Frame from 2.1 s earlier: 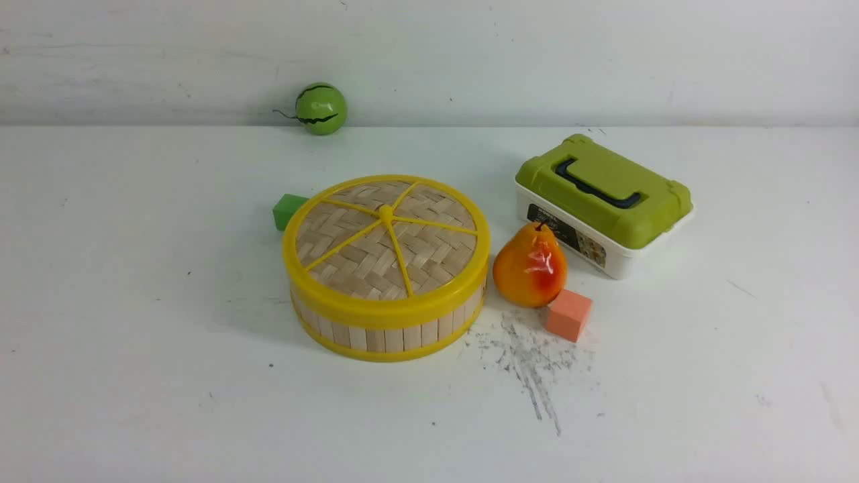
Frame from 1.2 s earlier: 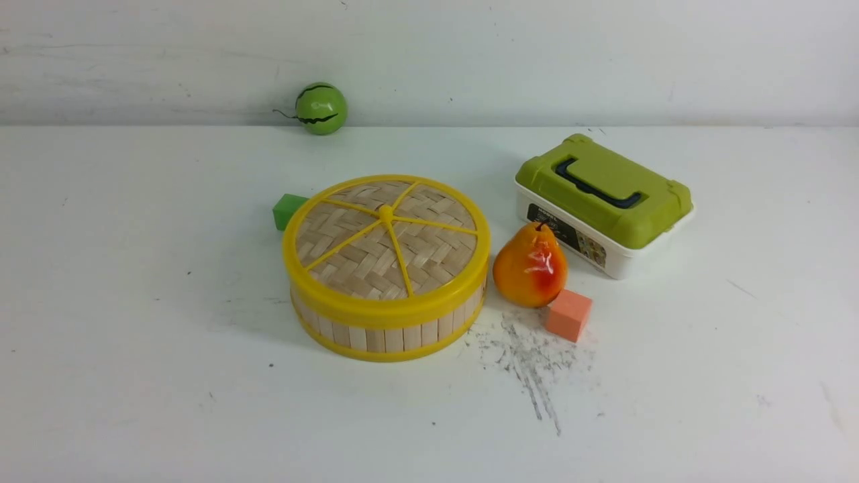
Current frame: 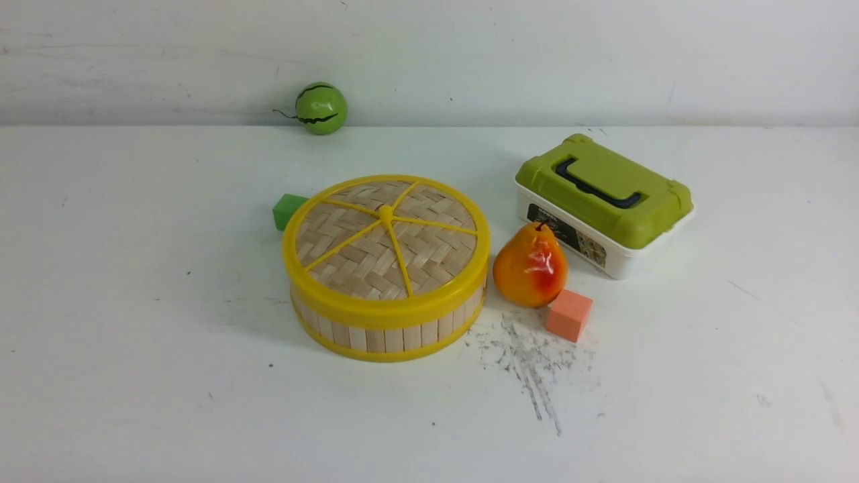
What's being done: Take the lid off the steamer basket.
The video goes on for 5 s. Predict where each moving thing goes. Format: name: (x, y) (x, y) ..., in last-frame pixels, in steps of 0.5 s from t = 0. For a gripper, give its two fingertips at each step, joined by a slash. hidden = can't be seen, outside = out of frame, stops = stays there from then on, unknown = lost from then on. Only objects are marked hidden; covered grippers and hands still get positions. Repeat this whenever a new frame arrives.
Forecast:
robot's left gripper: outside outside outside outside (164, 301)/(164, 301) (342, 297)/(342, 297) (387, 212)/(387, 212) (373, 168)/(390, 168) (376, 186)/(412, 194) (369, 202)/(395, 206) (374, 215)/(398, 219)

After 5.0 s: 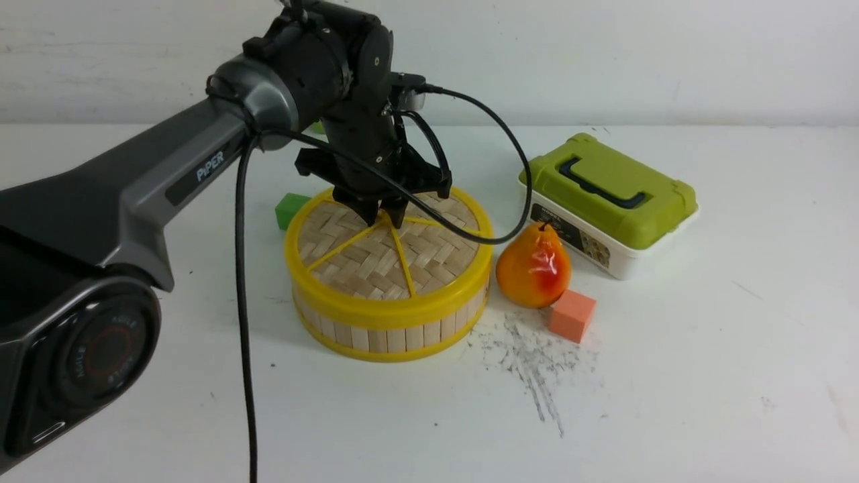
yellow-rimmed woven steamer lid: (387, 247) (389, 247) (307, 121) (176, 208) (137, 257) (159, 282) (172, 297) stops
robot's left gripper: (374, 215)/(398, 219) (384, 210)/(395, 212) (299, 79)/(313, 81) (98, 120)/(113, 120) (153, 262)/(165, 261) (150, 257)/(181, 251) outside outside (8, 365)/(8, 365) (39, 438)/(39, 438) outside

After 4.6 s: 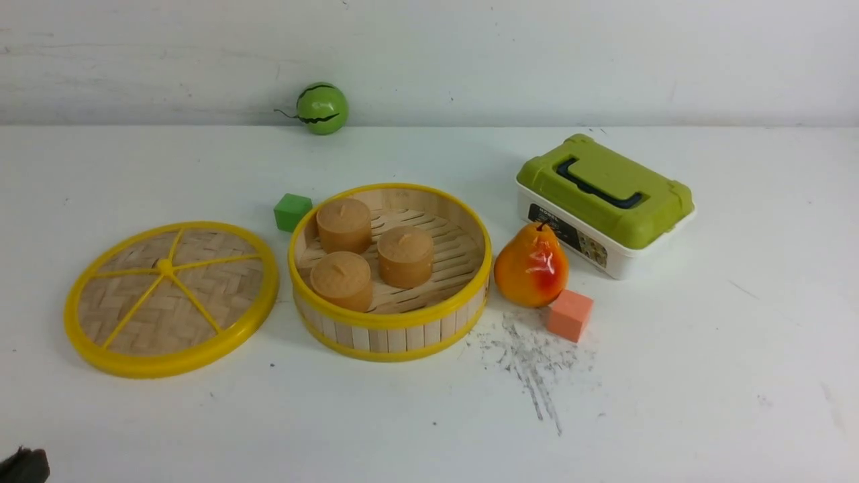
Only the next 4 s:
robot's left gripper: (32, 464)/(32, 464) outside stops

